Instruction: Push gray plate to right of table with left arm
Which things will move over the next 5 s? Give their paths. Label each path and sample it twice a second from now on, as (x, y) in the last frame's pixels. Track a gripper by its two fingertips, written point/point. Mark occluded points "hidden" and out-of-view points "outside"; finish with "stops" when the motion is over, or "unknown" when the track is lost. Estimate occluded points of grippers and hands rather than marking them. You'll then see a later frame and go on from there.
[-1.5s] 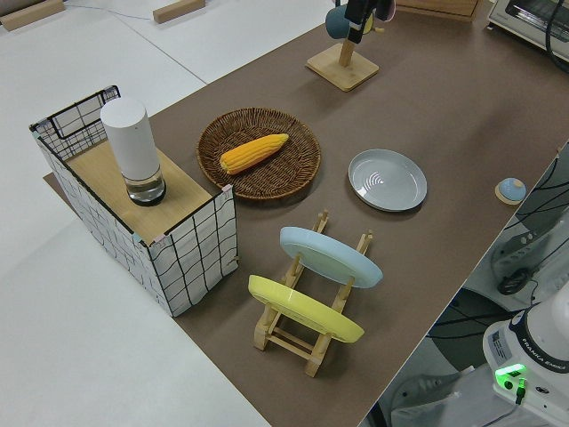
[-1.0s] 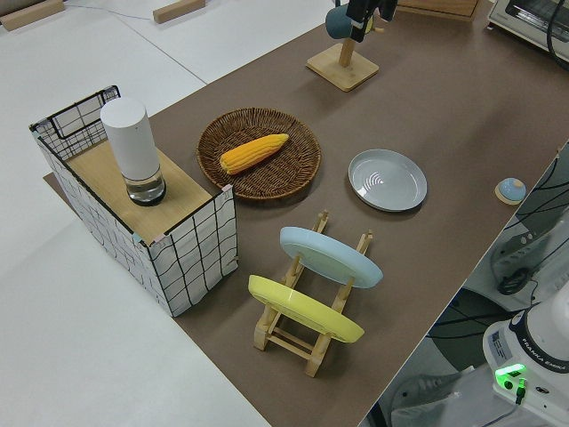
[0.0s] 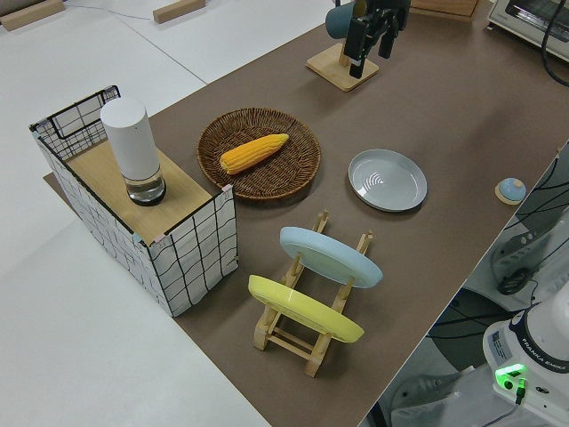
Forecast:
gray plate: (388, 180) (388, 180) (388, 180) (388, 180) (388, 180) (388, 180) (388, 180) (389, 179) (391, 178) (395, 176) (410, 165)
black robot gripper: (355, 77)/(384, 57) (350, 123)/(378, 103) (346, 169)/(372, 148) (350, 197)/(372, 178) (360, 213)/(376, 197) (366, 213)/(376, 201) (372, 212)/(376, 206) (374, 210)/(378, 204) (377, 209)/(381, 203) (382, 206)/(386, 199) (398, 193)/(402, 187)

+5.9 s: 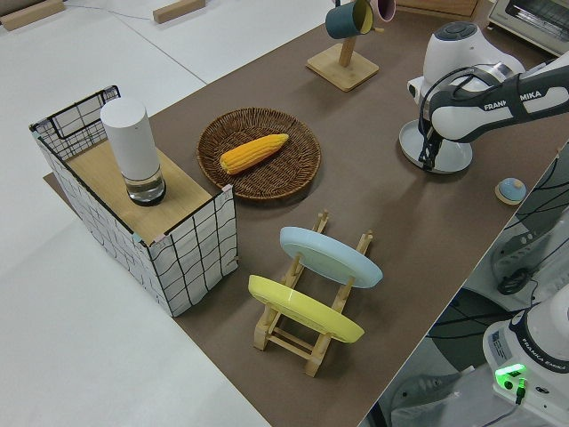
gray plate: (436, 146) (444, 139) (452, 132) (458, 124) (463, 116) (468, 110) (470, 107) (472, 104) stops
black robot gripper: (427, 170)/(430, 165) (436, 162)/(440, 158) (446, 155)/(449, 150) (452, 147)/(456, 143) (458, 140)/(462, 135) (464, 133)/(468, 128) (469, 131)/(473, 125) (473, 128)/(478, 121) (466, 125)/(472, 114) (449, 120)/(457, 103) (416, 115)/(431, 95)

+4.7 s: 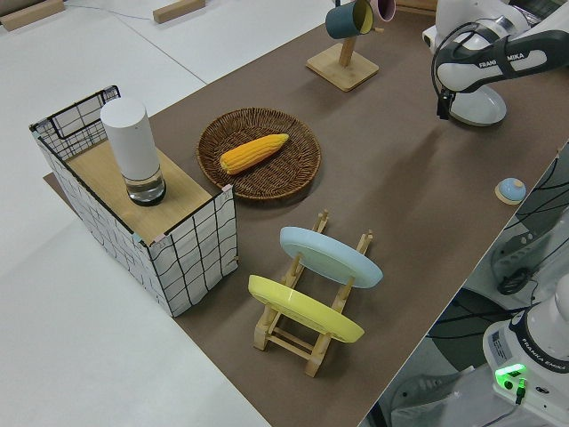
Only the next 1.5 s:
black robot gripper: (443, 118)/(453, 100) (403, 113)/(420, 92) (364, 108)/(388, 85) (338, 85)/(365, 62)

